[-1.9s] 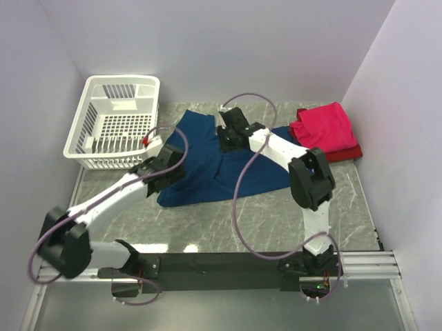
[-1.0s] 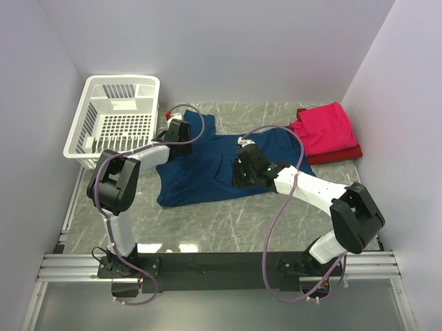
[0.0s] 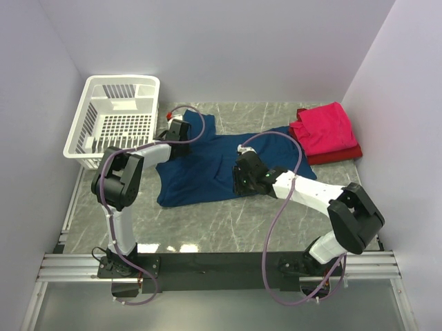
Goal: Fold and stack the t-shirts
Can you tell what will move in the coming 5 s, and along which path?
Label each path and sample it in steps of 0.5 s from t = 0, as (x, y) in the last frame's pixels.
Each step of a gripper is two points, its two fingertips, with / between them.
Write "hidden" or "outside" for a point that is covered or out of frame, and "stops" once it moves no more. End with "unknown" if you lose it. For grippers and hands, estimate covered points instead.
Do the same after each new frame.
dark blue t-shirt: (226, 163) (226, 163) (226, 163) (226, 163) (226, 164) (225, 168) (223, 177) (222, 189) stops
robot's left gripper: (185, 151)/(185, 151) (182, 141)/(182, 141) (174, 141)/(182, 139) (203, 152)/(213, 151) (206, 176)/(215, 174) (203, 180)/(212, 178) (196, 190)/(205, 188) (193, 203)/(203, 201) (193, 157)/(206, 153) (182, 127)/(193, 124) (180, 133)/(190, 130)
robot's right gripper: (234, 191)/(240, 190) (233, 195)/(240, 194) (237, 189)/(245, 188) (265, 172)/(274, 173) (263, 181)/(271, 182) (255, 188)/(263, 189) (256, 206)/(264, 208) (257, 218)/(266, 220) (261, 186)/(271, 188) (255, 184)/(265, 185) (254, 181)/(264, 183)

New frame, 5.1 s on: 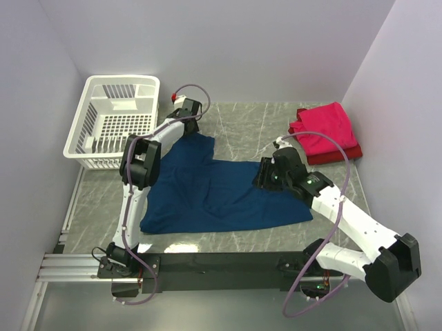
robot's left gripper: (181, 133)/(191, 130) (184, 131)/(190, 129) (187, 131)/(187, 131) (186, 135)/(186, 135) (187, 134)/(187, 134) (186, 136)/(186, 136) (185, 135)/(185, 135) (184, 135)/(184, 135) (183, 135)/(183, 135) (174, 150)/(174, 150) (162, 169)/(162, 169)
robot's right gripper: (253, 182)/(263, 183) (254, 186)/(263, 187) (260, 181)/(270, 183) (282, 158)/(291, 161) (287, 149)/(295, 153) (292, 151)/(299, 154) (291, 157)/(298, 160) (288, 156)/(295, 159) (292, 159)/(292, 159) (295, 167)/(295, 167) (298, 176)/(298, 176)

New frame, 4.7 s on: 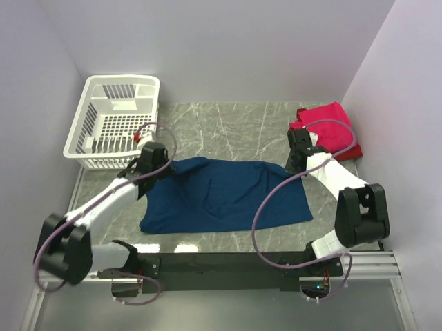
dark blue t-shirt: (224, 195) (224, 200) (224, 203) stops
robot's left gripper: (170, 167)/(170, 167) (158, 181)/(158, 181) (148, 187)/(148, 187) (149, 195)/(151, 194) (141, 196)/(153, 185) (168, 187)/(184, 181) (178, 189)/(196, 186) (173, 188)/(189, 184) (173, 190)/(184, 187) (179, 188)/(179, 188) (181, 199)/(181, 199)
robot's right gripper: (294, 173)/(294, 173) (301, 181)/(301, 181) (305, 181)/(305, 181) (307, 183)/(307, 183) (300, 176)/(313, 180) (261, 183)/(273, 184) (248, 189)/(260, 190) (251, 194)/(262, 195) (253, 197)/(264, 198) (253, 197)/(264, 197) (258, 192)/(270, 193)

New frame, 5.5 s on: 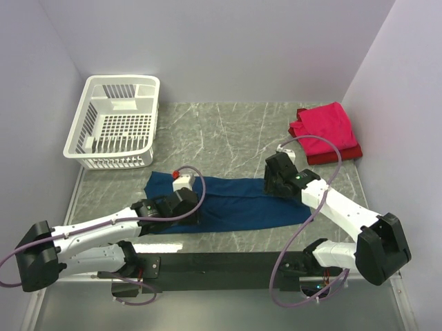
dark blue t-shirt: (224, 204) (224, 204) (224, 204) (224, 204) (226, 203) (229, 203) (229, 202) (234, 195) (238, 189) (237, 182) (234, 178)
robot's left gripper: (194, 215)/(202, 215) (183, 199)/(194, 197) (185, 197)/(196, 196) (182, 200)/(192, 198) (182, 200)/(192, 198) (188, 200)/(199, 200) (179, 198)/(192, 195) (178, 197)/(191, 193) (190, 166)/(202, 162) (190, 143)/(201, 141) (192, 137)/(203, 135)
robot's right gripper: (266, 190)/(278, 191) (288, 181)/(300, 185) (299, 186)/(309, 191) (303, 189)/(303, 189) (310, 187)/(310, 187) (309, 182)/(316, 185) (287, 171)/(295, 174) (267, 186)/(274, 188) (266, 186)/(274, 188) (260, 192)/(268, 193) (257, 191)/(265, 192)

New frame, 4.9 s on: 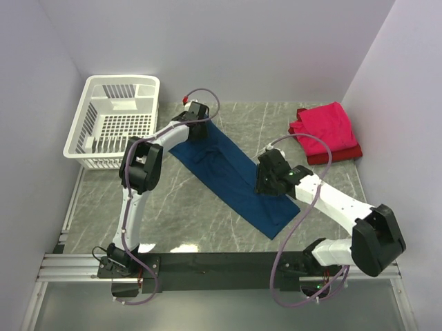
dark blue t-shirt: (234, 178) (233, 176) (233, 175) (231, 173) (229, 171) (229, 170) (228, 170) stops
robot's left gripper: (191, 138)/(202, 136) (184, 145)/(195, 142) (180, 152)/(191, 149) (183, 143)/(193, 140) (189, 135)/(199, 132) (190, 130)/(201, 128) (190, 133)/(201, 131) (206, 131)/(216, 129) (210, 126)/(221, 125) (188, 118)/(200, 115) (193, 213)/(205, 212)
robot's right gripper: (255, 191)/(263, 192) (261, 201)/(269, 201) (266, 206)/(267, 206) (262, 209)/(262, 209) (240, 207)/(248, 206) (243, 207)/(251, 206) (245, 213)/(253, 213) (230, 220)/(237, 218) (226, 220)/(234, 218) (241, 220)/(251, 219) (247, 231)/(256, 231)

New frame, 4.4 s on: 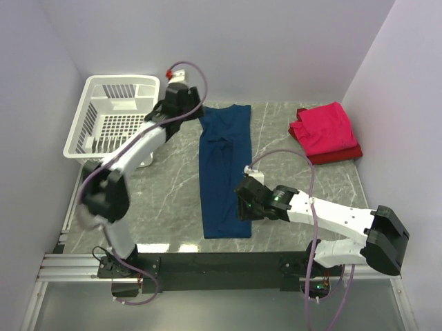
dark blue t-shirt: (225, 172) (225, 172) (225, 172) (225, 172) (225, 172) (225, 172) (225, 172) (224, 179) (224, 180) (223, 170) (224, 162)
robot's left gripper: (192, 112)/(204, 110) (193, 211)/(205, 210) (199, 232)/(210, 231) (204, 238)/(211, 237) (200, 237)/(207, 236) (201, 235)/(207, 234) (206, 235)/(206, 235) (209, 246)/(209, 246) (207, 242)/(207, 242) (200, 211)/(200, 211) (203, 178)/(203, 178)
robot's right gripper: (238, 216)/(247, 215) (247, 230)/(257, 231) (241, 231)/(250, 231) (240, 232)/(249, 232) (244, 232)/(253, 233) (244, 233)/(253, 233) (247, 234)/(249, 234) (251, 241)/(251, 241) (248, 234)/(248, 234) (242, 206)/(242, 206) (242, 179)/(242, 179)

